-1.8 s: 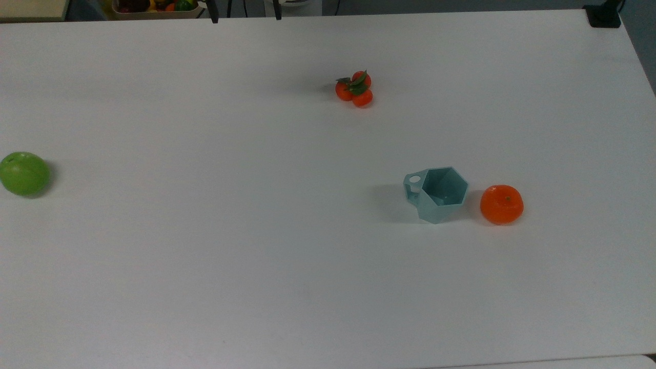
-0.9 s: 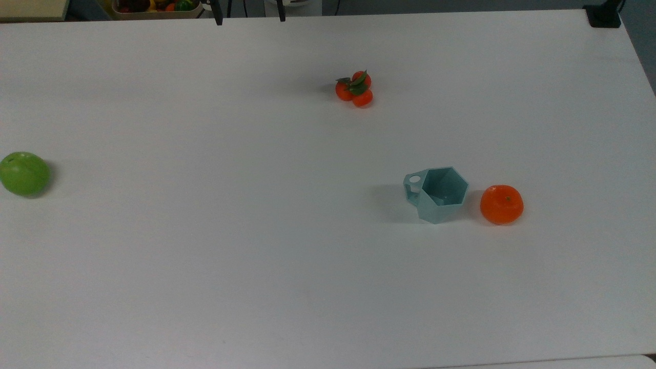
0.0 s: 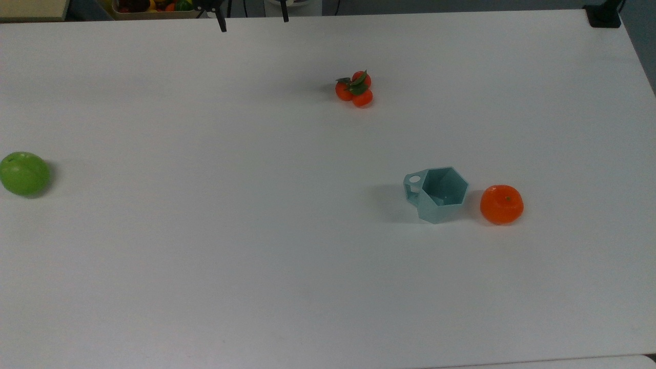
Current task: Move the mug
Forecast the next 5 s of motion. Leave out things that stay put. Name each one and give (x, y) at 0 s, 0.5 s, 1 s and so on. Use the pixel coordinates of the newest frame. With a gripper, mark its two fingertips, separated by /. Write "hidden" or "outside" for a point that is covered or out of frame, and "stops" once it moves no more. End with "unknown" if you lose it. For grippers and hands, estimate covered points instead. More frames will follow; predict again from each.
gripper: (227, 27)/(284, 19) (247, 42)/(293, 16) (302, 70)/(331, 47) (338, 116)/(361, 94) (372, 152)/(389, 135) (388, 178)/(404, 162) (397, 193)/(413, 177) (404, 194)/(415, 183) stops

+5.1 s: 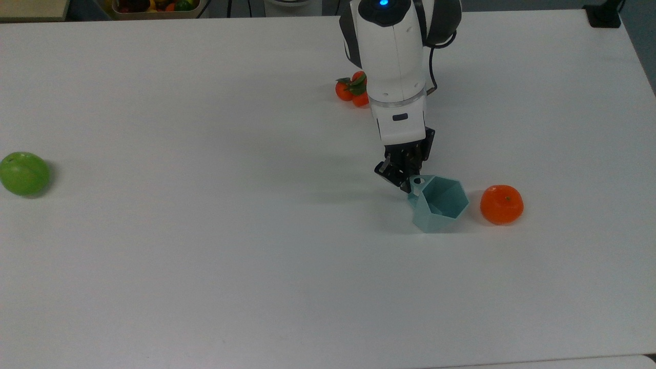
teal hexagonal mug: (438, 203) (437, 199) (424, 169) (372, 107) (312, 70) (262, 71) (246, 87) (237, 104) (236, 109) stops
gripper: (408, 193)/(416, 185) (408, 188)/(417, 181) (396, 155)/(406, 148) (348, 86)/(360, 79) (283, 47)/(295, 42) (249, 51)/(260, 47) (233, 69)/(244, 66) (227, 88)/(238, 86) (230, 89)/(240, 87) (224, 84)/(254, 79) (209, 44)/(255, 37)

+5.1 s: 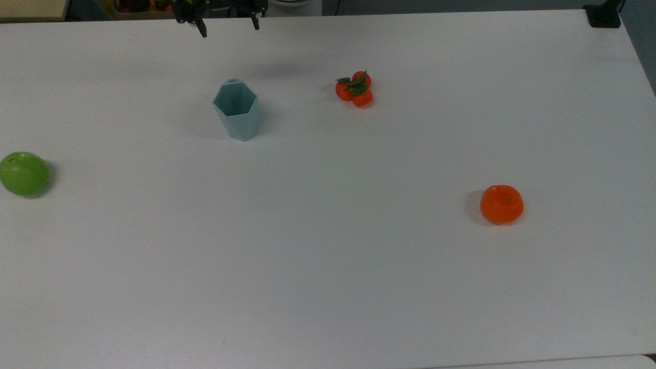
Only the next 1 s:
gripper: (209, 37)/(256, 31) outside (239, 9)/(297, 11)

